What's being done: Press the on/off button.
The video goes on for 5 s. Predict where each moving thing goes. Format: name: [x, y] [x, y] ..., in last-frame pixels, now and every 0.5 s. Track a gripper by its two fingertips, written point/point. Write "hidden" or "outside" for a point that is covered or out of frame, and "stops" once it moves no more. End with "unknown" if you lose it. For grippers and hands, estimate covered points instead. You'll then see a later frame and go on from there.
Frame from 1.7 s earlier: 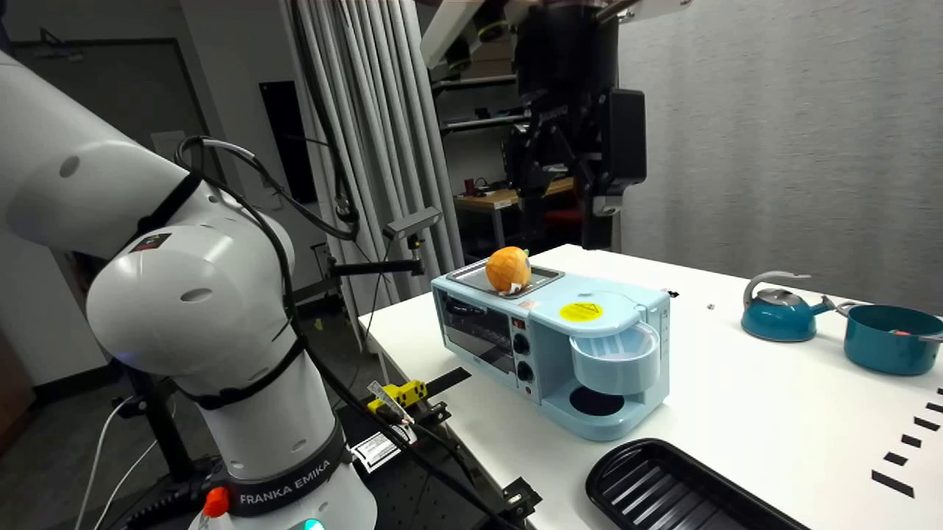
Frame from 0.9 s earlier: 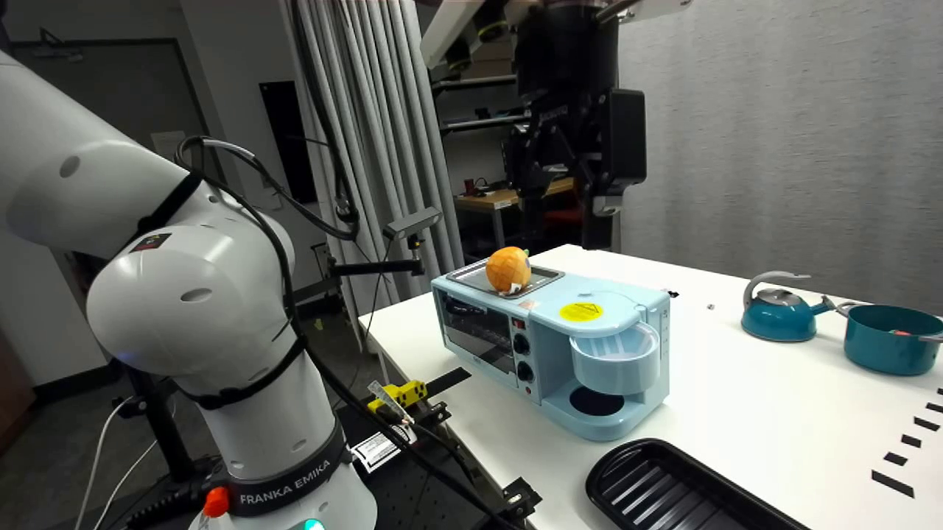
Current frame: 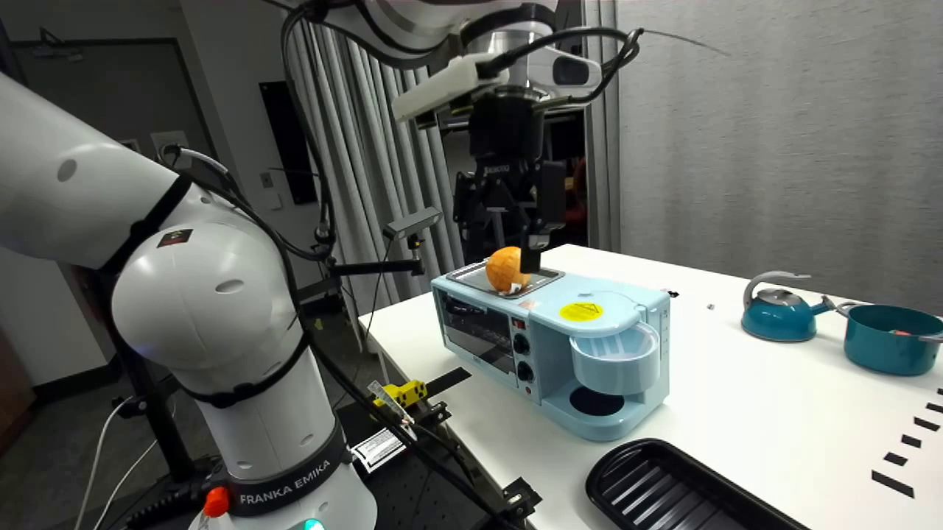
gripper: [530, 272]/[479, 263] [484, 273]/[432, 262] [483, 275]/[431, 264] [495, 286]/[448, 272] [495, 293]/[452, 278] [491, 292]/[469, 284] [494, 297]/[493, 297] [499, 313]/[499, 313] [509, 322]/[509, 321] [517, 329]/[517, 329] [514, 338]/[514, 338]

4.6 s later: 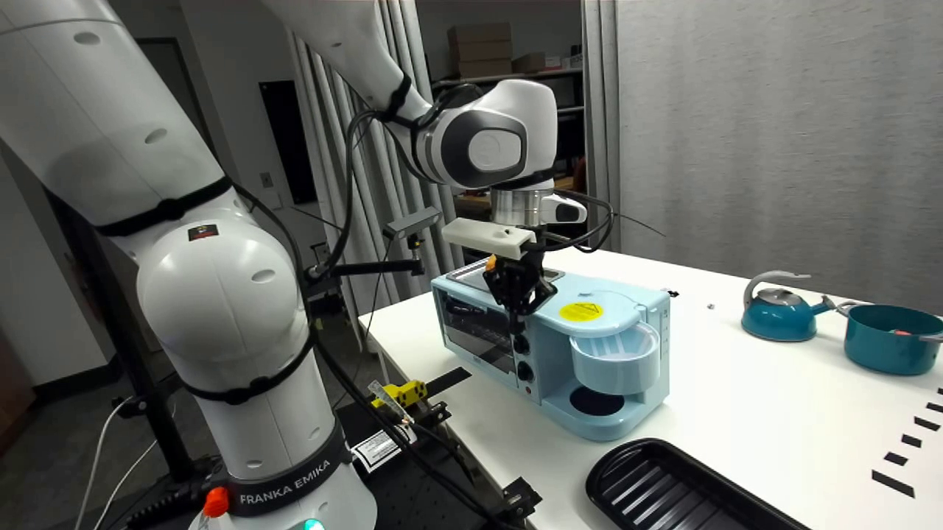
gripper: [517, 331]/[516, 331] [513, 339]/[513, 338] [505, 330]/[504, 330] [502, 320]/[502, 319] [500, 324]/[500, 324] [498, 328]/[497, 328] [501, 330]/[500, 330] [504, 330]/[504, 330] stops

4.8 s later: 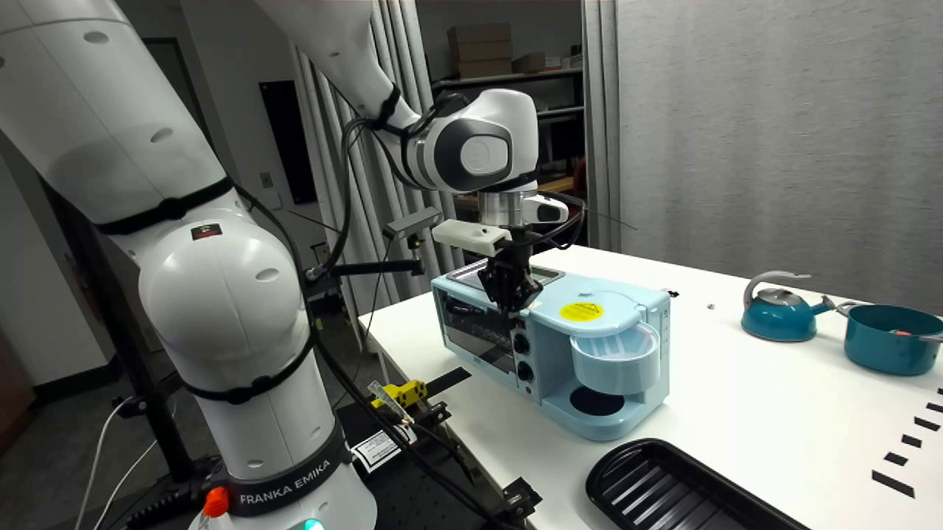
gripper: [509, 327]/[509, 327] [510, 327]/[509, 327] [511, 328]/[511, 328] [512, 329]/[512, 328] [518, 330]/[517, 330] [531, 324]/[531, 324] [534, 322]/[533, 322] [521, 307]/[520, 307] [518, 277]/[518, 277] [512, 256]/[511, 256] [510, 248]/[497, 240]

